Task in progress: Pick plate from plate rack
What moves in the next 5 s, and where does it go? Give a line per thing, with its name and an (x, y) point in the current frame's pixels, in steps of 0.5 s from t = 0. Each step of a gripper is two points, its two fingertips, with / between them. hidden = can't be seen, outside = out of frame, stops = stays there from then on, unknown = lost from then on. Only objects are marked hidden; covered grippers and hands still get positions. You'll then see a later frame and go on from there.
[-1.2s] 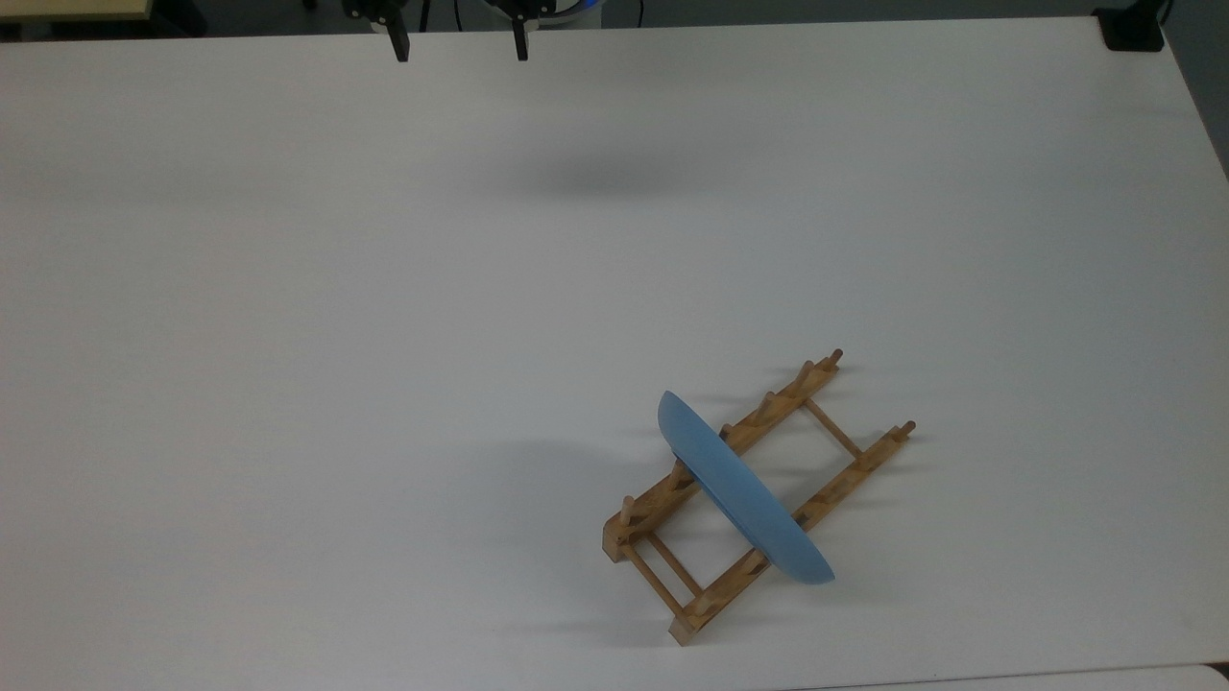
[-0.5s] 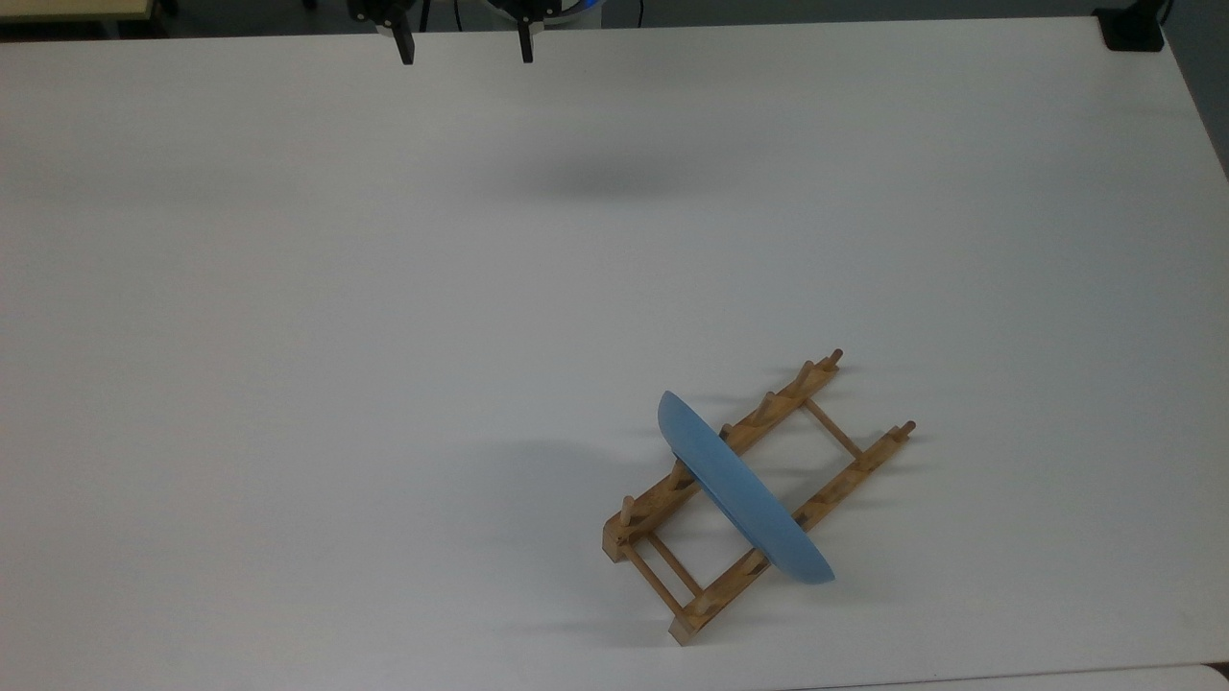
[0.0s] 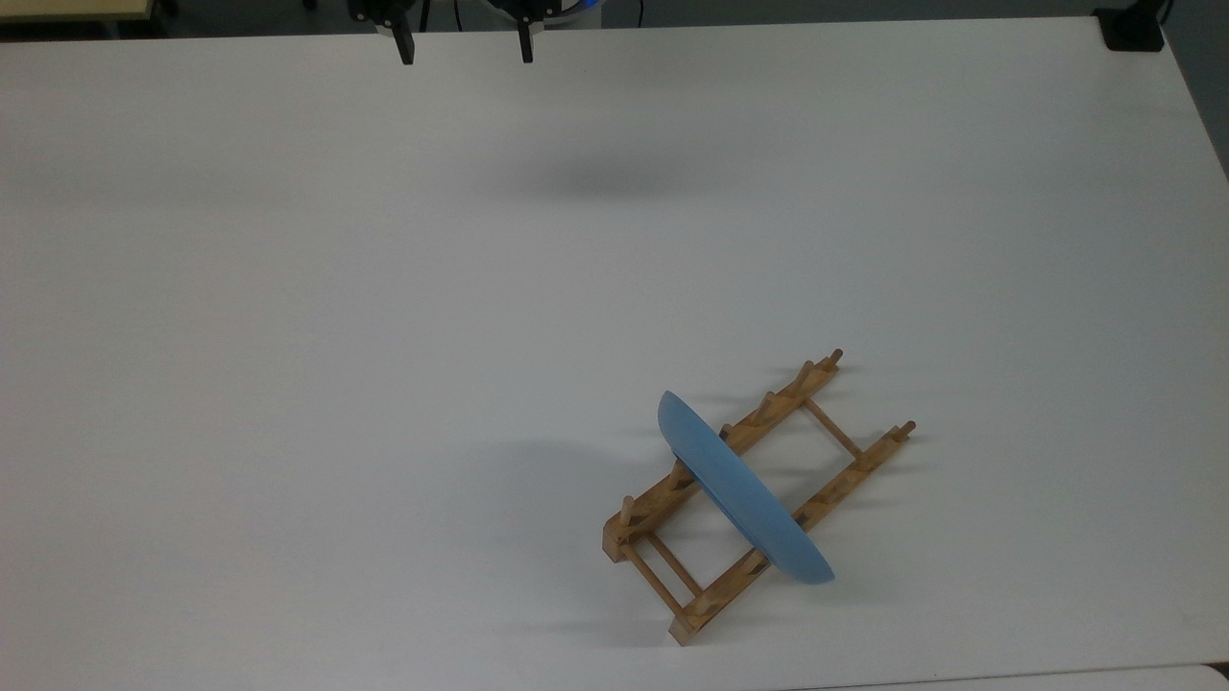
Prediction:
blue plate: (743, 489) (743, 489) (743, 489) (743, 489) (743, 489) (743, 489) (743, 489) (750, 493) (756, 486) (736, 427) (707, 362)
gripper: (416, 60)/(524, 59) (416, 60)/(524, 59) (413, 60)/(521, 59) (385, 105)/(498, 100) (454, 218)/(577, 221) (575, 345)/(686, 354) (641, 421)/(721, 427) (672, 442)/(710, 445) (681, 441)/(700, 442) (636, 361)/(652, 364) (531, 264)/(535, 265)

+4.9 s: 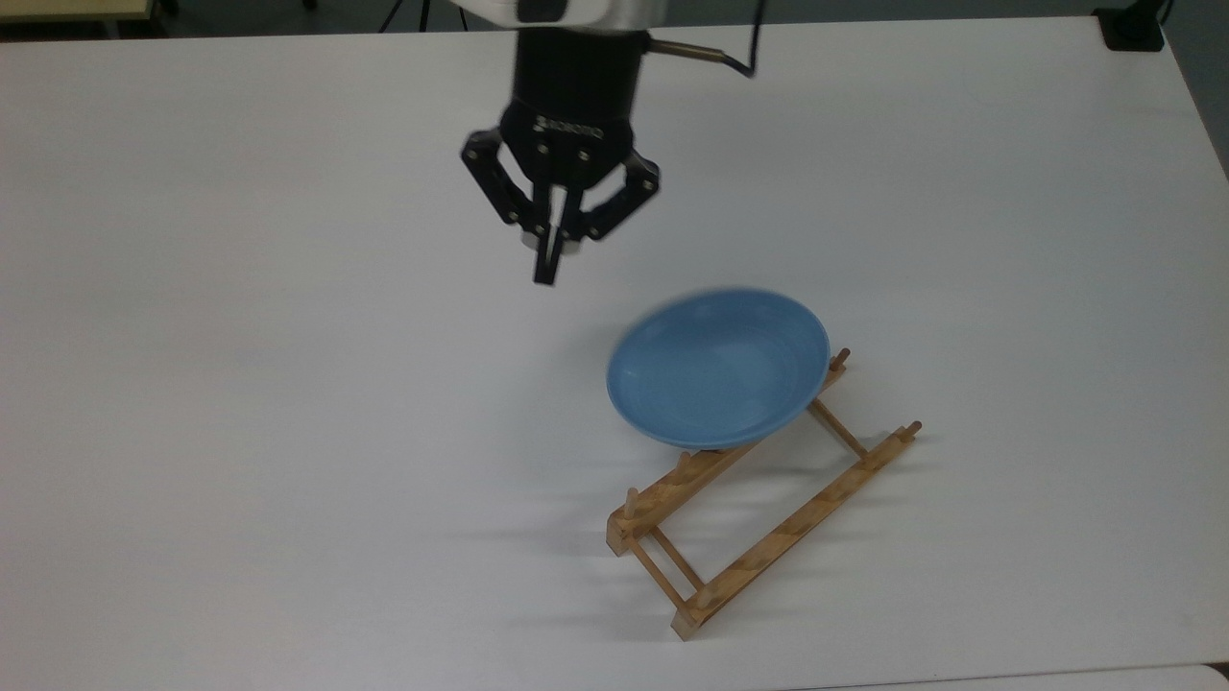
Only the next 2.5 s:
blue plate: (718, 369) (648, 330) stops
gripper: (543, 279)/(547, 280) (502, 230)/(512, 232) (458, 231)/(545, 245) (462, 172)/(564, 190) (464, 167)/(565, 185) (442, 69)/(549, 90)

